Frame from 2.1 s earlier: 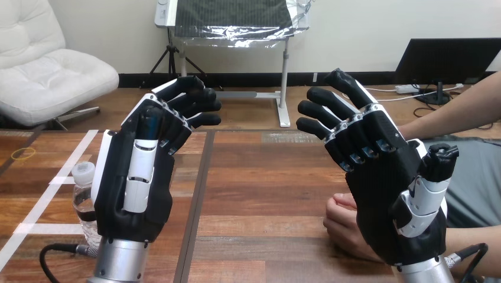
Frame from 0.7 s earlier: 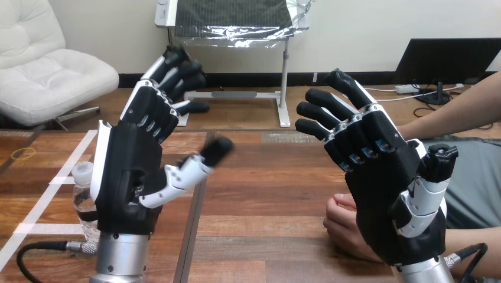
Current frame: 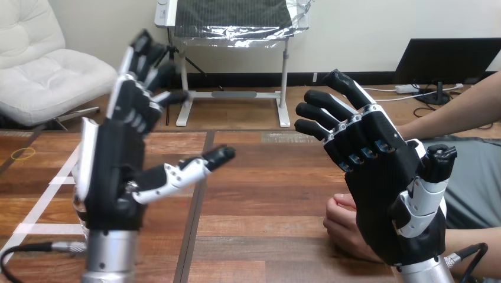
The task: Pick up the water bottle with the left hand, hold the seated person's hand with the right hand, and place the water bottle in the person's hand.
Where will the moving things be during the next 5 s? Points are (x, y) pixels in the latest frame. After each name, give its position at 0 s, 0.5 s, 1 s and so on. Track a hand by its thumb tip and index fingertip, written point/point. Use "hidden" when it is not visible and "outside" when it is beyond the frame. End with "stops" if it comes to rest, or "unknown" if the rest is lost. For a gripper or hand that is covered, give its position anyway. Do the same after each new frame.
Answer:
left robot hand: (232, 151)/(146, 33) (197, 129)/(99, 19) (162, 108)/(52, 4) (145, 106)/(41, 11) (139, 114)/(43, 29) (140, 126)/(50, 52) (147, 139)/(62, 71) (147, 146)/(62, 82) (140, 148)/(52, 88) (135, 150)/(44, 93) (132, 153)/(38, 98)
right robot hand: (445, 150)/(326, 75) (443, 150)/(324, 76) (440, 151)/(322, 78) stops

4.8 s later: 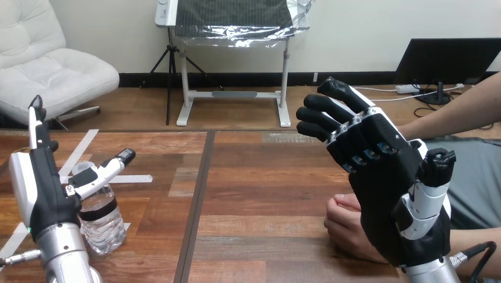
clear plastic water bottle: (97, 210) (97, 210) (97, 210) (97, 210) (96, 207) (95, 204) (93, 202) (97, 198) stops
left robot hand: (132, 152)/(39, 96) (131, 154)/(35, 100) (131, 160)/(37, 110) (133, 170)/(43, 123) (135, 175)/(49, 130) (137, 177)/(56, 134) (139, 180)/(63, 139) (143, 176)/(64, 137) (143, 175)/(66, 137) (143, 170)/(67, 136) (139, 152)/(61, 128)

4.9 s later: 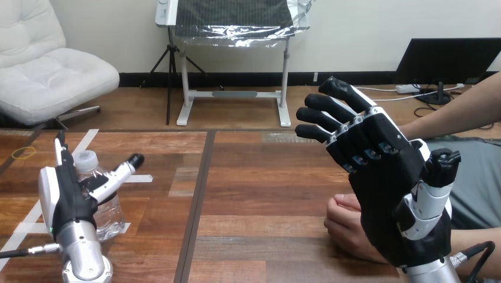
left robot hand: (142, 157)/(61, 131) (131, 134)/(59, 116) (121, 113)/(60, 98) (121, 107)/(61, 90) (122, 102)/(62, 83) (125, 102)/(59, 82) (121, 102)/(49, 82) (111, 99)/(33, 80) (100, 94)/(17, 77) (95, 90)/(12, 75) (100, 92)/(18, 78)

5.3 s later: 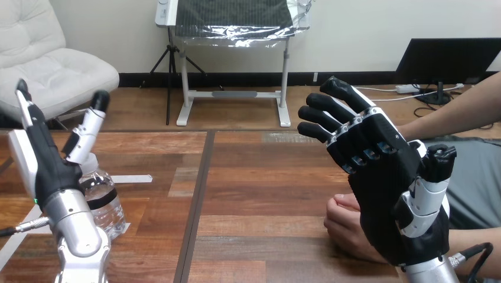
clear plastic water bottle: (99, 198) (99, 198) (99, 196) (96, 193) (92, 192) (89, 191) (89, 190) (90, 189) (92, 189) (97, 189) (98, 190)
left robot hand: (103, 92)/(22, 80) (114, 113)/(37, 103) (125, 135)/(46, 127) (130, 142)/(48, 130) (126, 146)/(40, 129) (124, 150)/(35, 128) (124, 149)/(36, 129) (127, 151)/(44, 129) (132, 154)/(68, 135) (138, 158)/(89, 140) (139, 158)/(99, 143)

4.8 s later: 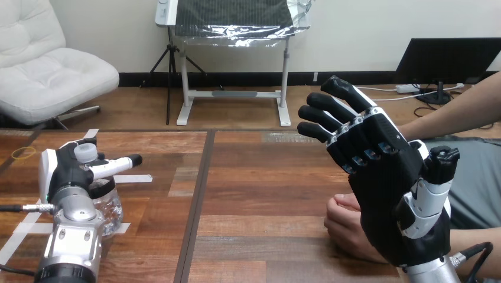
clear plastic water bottle: (99, 189) (95, 191) (93, 192) (95, 192) (99, 186) (104, 171) (118, 168) (144, 194) (166, 231) (167, 242) (164, 244)
left robot hand: (142, 159)/(96, 141) (135, 157)/(102, 146) (132, 156)/(106, 151) (135, 155)/(109, 149) (140, 148)/(113, 140) (148, 134)/(121, 123) (165, 120)/(137, 103) (189, 109)/(160, 88) (208, 103)/(180, 82) (216, 103)/(187, 80) (217, 103)/(189, 80)
right robot hand: (447, 150)/(323, 80) (447, 150)/(323, 80) (447, 150)/(324, 80) (448, 150)/(325, 79) (448, 149)/(326, 78) (435, 147)/(327, 77) (400, 139)/(326, 79) (380, 130)/(339, 82) (390, 134)/(370, 88) (398, 145)/(391, 98) (403, 148)/(401, 101)

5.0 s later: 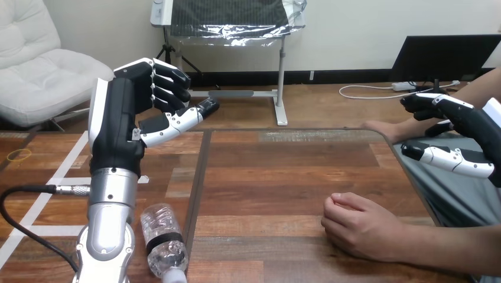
left robot hand: (217, 103)/(189, 80) (217, 104)/(189, 81) (218, 108)/(193, 76) (211, 125)/(191, 70) (204, 142)/(189, 64) (194, 156)/(196, 68) (184, 172)/(212, 83) (179, 195)/(224, 115) (174, 223)/(230, 153) (169, 243)/(233, 181) (163, 255)/(231, 198)
right robot hand: (403, 148)/(401, 101) (403, 144)/(401, 95) (400, 136)/(397, 87) (395, 138)/(389, 82) (390, 139)/(381, 78) (383, 143)/(368, 79) (373, 153)/(350, 85) (365, 163)/(334, 92) (362, 169)/(324, 96) stops

